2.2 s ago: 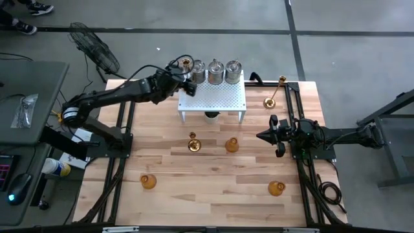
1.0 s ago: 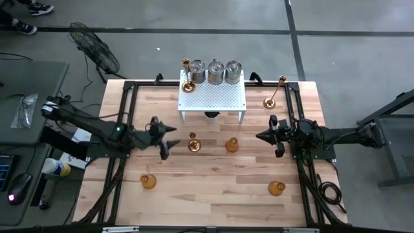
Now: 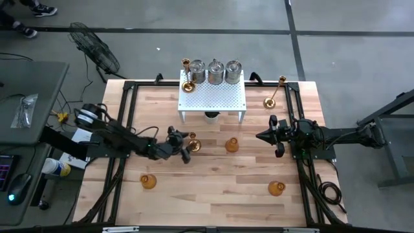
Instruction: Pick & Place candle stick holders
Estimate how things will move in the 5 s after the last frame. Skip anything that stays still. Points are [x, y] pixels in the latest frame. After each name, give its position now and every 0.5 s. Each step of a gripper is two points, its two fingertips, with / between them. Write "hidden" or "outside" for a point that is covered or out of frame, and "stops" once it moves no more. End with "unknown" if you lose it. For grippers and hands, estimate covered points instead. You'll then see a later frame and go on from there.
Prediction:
short brass candlestick: [194, 142] [194, 142] [198, 137] [204, 129] [210, 120] [211, 105] [212, 91] [212, 85] [211, 82] stops
robot's left gripper: [192, 133]/[198, 143] [196, 134]/[201, 142] [197, 137]/[199, 140] [202, 139]/[202, 140] [215, 125]/[216, 125] [210, 93]/[210, 93] [216, 81]/[216, 81] [212, 77]/[213, 77] stops

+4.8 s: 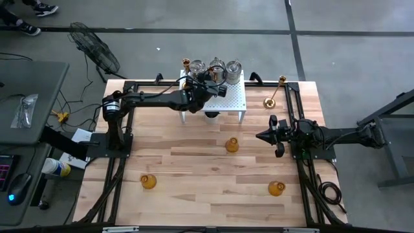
robot's left gripper: [211, 75]/[212, 76] [210, 75]/[213, 76] [212, 79]/[218, 81] [211, 81]/[216, 84] [206, 86]/[212, 90] [204, 95]/[209, 99] [198, 125]/[199, 130] [179, 127]/[180, 132] [170, 127]/[170, 132] [166, 126]/[166, 132] [165, 127]/[165, 132]

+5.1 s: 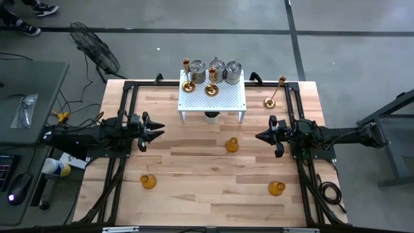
robot's right gripper: [255, 137]/[255, 137] [255, 137]/[255, 136] [255, 136]/[255, 136] [255, 136]/[255, 136] [255, 137]/[255, 136] [255, 137]/[255, 137] [261, 115]/[261, 115] [269, 105]/[271, 105] [270, 99]/[279, 98] [269, 88]/[278, 88] [270, 87]/[275, 87]

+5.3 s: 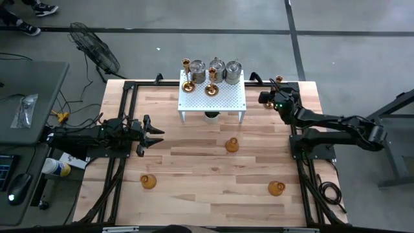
tall brass candlestick: [273, 93] [272, 93] [269, 86] [260, 81] [251, 76] [239, 75] [235, 76] stops
robot's right gripper: [271, 87]/[274, 87] [272, 87]/[273, 87] [269, 81]/[269, 80] [267, 73]/[267, 73] [258, 66]/[258, 66] [237, 68]/[237, 68] [232, 69]/[232, 68] stops

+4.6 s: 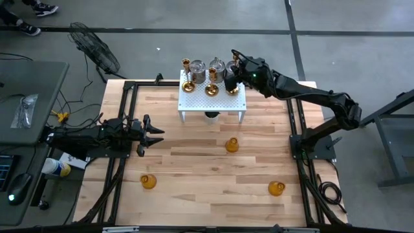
robot's right gripper: [232, 67]/[232, 67] [232, 67]/[233, 66] [232, 67]/[232, 67] [231, 67]/[233, 66] [229, 68]/[235, 65] [229, 68]/[235, 65] [227, 70]/[236, 64] [229, 77]/[239, 69] [238, 90]/[247, 81] [253, 104]/[262, 95] [258, 117]/[267, 108]

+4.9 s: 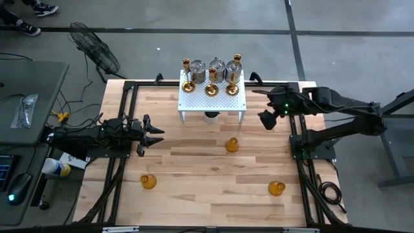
robot's right gripper: [258, 115]/[266, 106] [263, 132]/[273, 125] [270, 156]/[281, 153] [276, 178]/[291, 176] [275, 185]/[290, 185] [273, 187]/[288, 187] [272, 189]/[286, 188] [285, 193]/[295, 185] [283, 194]/[290, 183] [281, 190]/[286, 183] [277, 186]/[280, 182]

